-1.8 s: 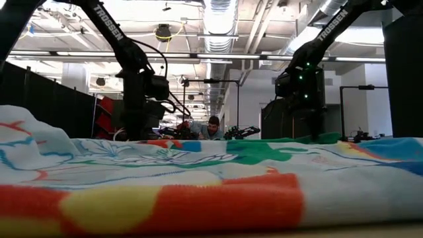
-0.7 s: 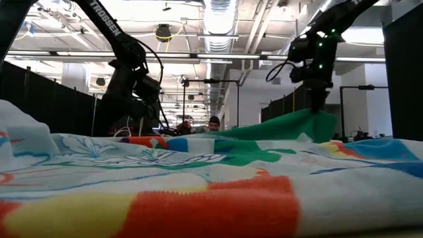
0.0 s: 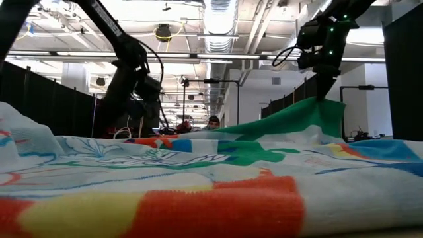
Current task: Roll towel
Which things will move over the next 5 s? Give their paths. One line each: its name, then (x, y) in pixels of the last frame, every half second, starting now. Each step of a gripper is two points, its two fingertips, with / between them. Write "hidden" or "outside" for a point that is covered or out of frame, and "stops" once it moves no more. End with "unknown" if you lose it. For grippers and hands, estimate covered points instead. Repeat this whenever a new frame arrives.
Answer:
colorful patterned towel: (211, 179) (211, 179) (211, 179) (211, 177) (211, 175) (209, 169) (208, 164) (208, 162) (208, 162) (208, 162) (210, 180)
left gripper: (94, 141)/(100, 143) (96, 143)/(102, 144) (106, 144)/(109, 144) (107, 132)/(110, 132) (108, 120)/(111, 120) (111, 118)/(114, 118) (116, 127)/(120, 127) (115, 136)/(120, 136) (111, 126)/(117, 127) (141, 126)/(149, 127) (70, 146)/(83, 146)
right gripper: (318, 100)/(322, 100) (319, 101)/(323, 101) (323, 102)/(327, 102) (317, 108)/(321, 108) (311, 114)/(315, 114) (314, 133)/(318, 133) (314, 140)/(319, 140) (310, 136)/(317, 136) (306, 118)/(313, 118) (305, 134)/(311, 134) (318, 152)/(326, 152)

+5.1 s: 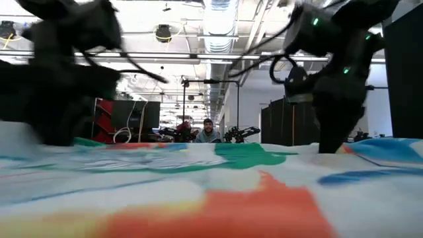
left gripper: (51, 151)/(64, 151) (85, 135)/(98, 134) (153, 147)/(162, 145) (137, 149)/(144, 149) (130, 149)/(138, 149) (128, 149)/(136, 149) (126, 148)/(133, 148) (125, 148)/(132, 148) (121, 135)/(129, 135) (207, 121)/(213, 120) (203, 147)/(209, 147)
right gripper: (322, 155)/(330, 155) (326, 119)/(332, 118) (330, 130)/(336, 129) (322, 145)/(327, 145) (315, 147)/(321, 147) (297, 146)/(304, 146) (287, 142)/(293, 143) (284, 145)/(290, 146) (286, 113)/(291, 114) (330, 114)/(336, 113) (362, 133)/(369, 132)

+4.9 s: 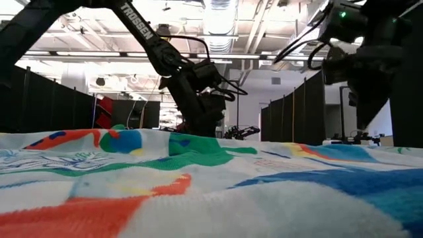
colorful patterned towel: (211, 186) (211, 186) (211, 185) (211, 185) (210, 184) (210, 183) (209, 182) (208, 182) (208, 178) (204, 178) (204, 178)
left gripper: (204, 147)/(211, 147) (194, 148)/(200, 148) (184, 147)/(190, 147) (174, 145)/(180, 145) (169, 144)/(175, 144) (173, 145)/(179, 145) (171, 145)/(177, 145) (165, 145)/(172, 145) (163, 146)/(169, 146) stops
right gripper: (358, 131)/(364, 130) (390, 145)/(398, 144) (406, 152)/(416, 152) outside (354, 149)/(362, 149) (321, 139)/(328, 140) (310, 137)/(316, 137) (370, 148)/(378, 148) (345, 141)/(354, 141) (320, 147)/(328, 147) (337, 109)/(346, 107)

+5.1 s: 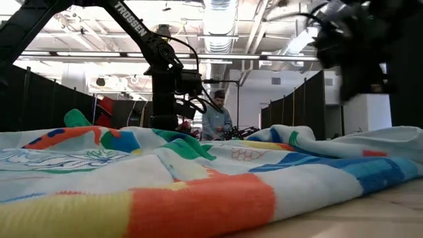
colorful patterned towel: (204, 178) (204, 178) (204, 178) (204, 178) (206, 180) (206, 180) (206, 180) (206, 180) (206, 180) (206, 181) (211, 184)
left gripper: (162, 147)/(169, 147) (162, 147)/(169, 147) (161, 147)/(168, 147) (159, 146)/(166, 146) (160, 143)/(167, 143) (209, 120)/(213, 120) (198, 145)/(203, 145) (213, 136)/(218, 136) (215, 141)/(220, 141) (200, 145)/(204, 145) (199, 132)/(203, 132)
right gripper: (340, 103)/(349, 101) (388, 138)/(399, 137) outside (405, 146)/(417, 146) (406, 147)/(420, 148) (401, 145)/(414, 145) (354, 131)/(400, 139) (319, 108)/(336, 114) (319, 145)/(327, 145) (334, 155)/(350, 155) (322, 74)/(338, 79)

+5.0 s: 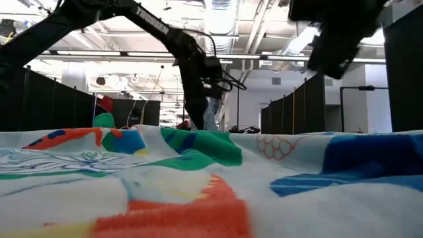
left gripper: (199, 132)/(203, 132) (150, 98)/(154, 98) (90, 108)/(96, 108) (87, 138)/(95, 138) (152, 130)/(160, 130) (164, 139)/(172, 139) (176, 149)/(185, 149) (171, 149)/(181, 149) (169, 148)/(179, 148) (177, 145)/(185, 144) (185, 142)/(192, 141)
right gripper: (322, 74)/(338, 79) (301, 125)/(307, 123) (284, 139)/(290, 139) (300, 143)/(307, 143) (300, 127)/(306, 126) (291, 127)/(296, 127) (282, 128)/(287, 128) (283, 132)/(288, 132) (288, 136)/(293, 136) (305, 137)/(311, 137) (323, 139)/(329, 138)

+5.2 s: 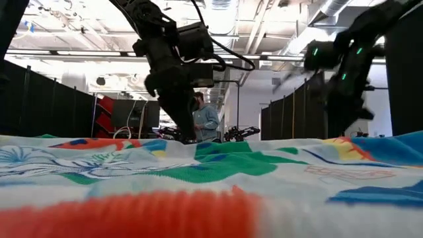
colorful patterned towel: (211, 187) (211, 188) (211, 188) (211, 185) (210, 181) (209, 175) (209, 160) (211, 119) stops
left gripper: (188, 141)/(195, 139) (238, 126)/(244, 122) (277, 127)/(285, 121) (287, 137)/(297, 132) (293, 149)/(303, 145) (294, 157)/(304, 153) (291, 159)/(301, 154) outside outside outside outside
right gripper: (330, 139)/(336, 139) (315, 146)/(322, 146) (313, 148)/(319, 148) (309, 148)/(316, 148) (305, 148)/(311, 148) (302, 148)/(309, 148) (302, 148)/(309, 148) outside outside outside outside

